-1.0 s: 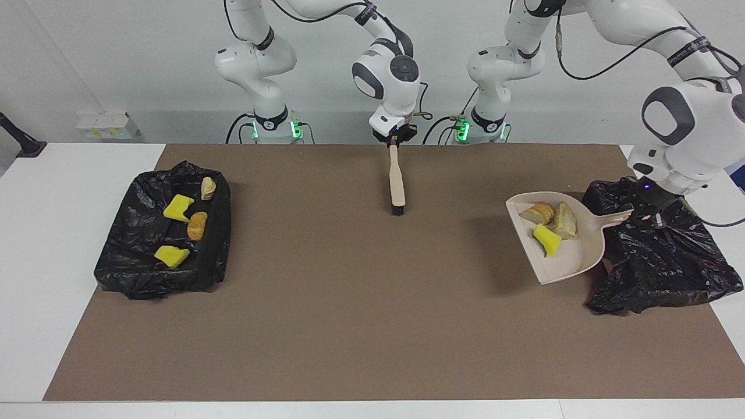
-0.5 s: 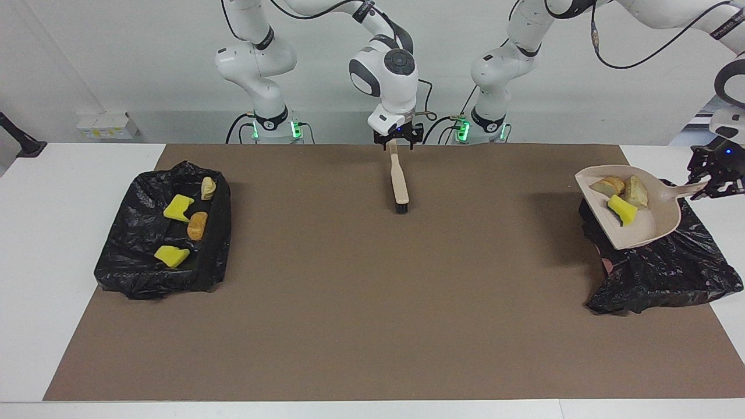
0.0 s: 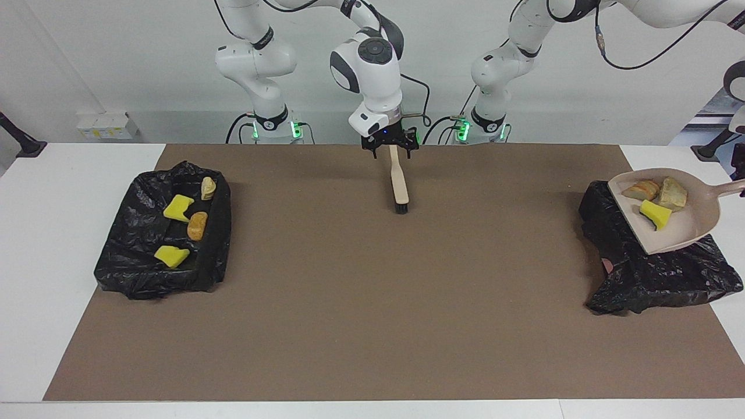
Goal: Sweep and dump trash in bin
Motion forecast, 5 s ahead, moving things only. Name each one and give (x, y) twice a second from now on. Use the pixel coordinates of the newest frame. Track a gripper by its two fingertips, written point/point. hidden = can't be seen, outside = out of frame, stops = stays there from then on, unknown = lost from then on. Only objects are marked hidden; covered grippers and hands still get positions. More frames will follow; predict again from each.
beige dustpan: (672, 208) (700, 216) (719, 216) (728, 203) (702, 203) (638, 218) (578, 232) (520, 240) (461, 251) (425, 269) (416, 273)
yellow sponge piece: (655, 214) (665, 233) (670, 245) stops
orange-brown bread piece: (640, 190) (647, 202) (648, 211) (647, 212) hidden (647, 213) stops
pale bread chunk: (672, 194) (672, 211) (669, 220) (668, 219) hidden (670, 219) stops
robot's left gripper: (738, 184)/outside outside outside outside outside (701, 172)/(712, 181) (625, 180)/(637, 187) (534, 179)/(546, 183) (454, 191)/(466, 192) (413, 221)/(424, 222) (402, 226)/(413, 226)
robot's right gripper: (377, 157)/(407, 157) (370, 159)/(402, 158) (320, 170)/(357, 165) (244, 152)/(285, 155) (203, 139)/(244, 144) stops

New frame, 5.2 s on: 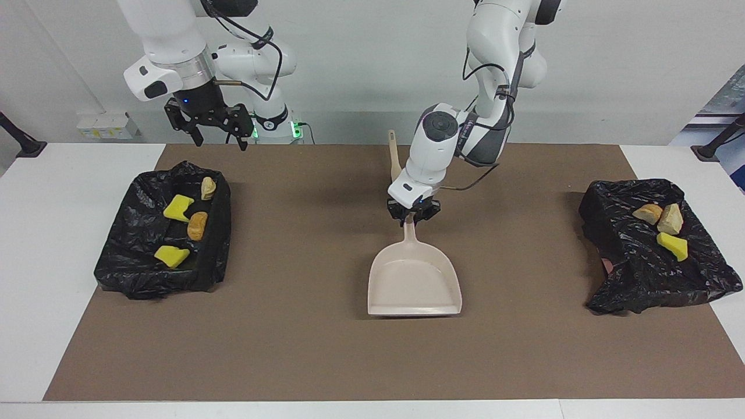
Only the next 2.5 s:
robot's left gripper: (402, 225)/(412, 226) (395, 229)/(415, 229) (420, 232)/(453, 230) (493, 235)/(527, 236) (547, 214)/(584, 217) (582, 184)/(622, 188)

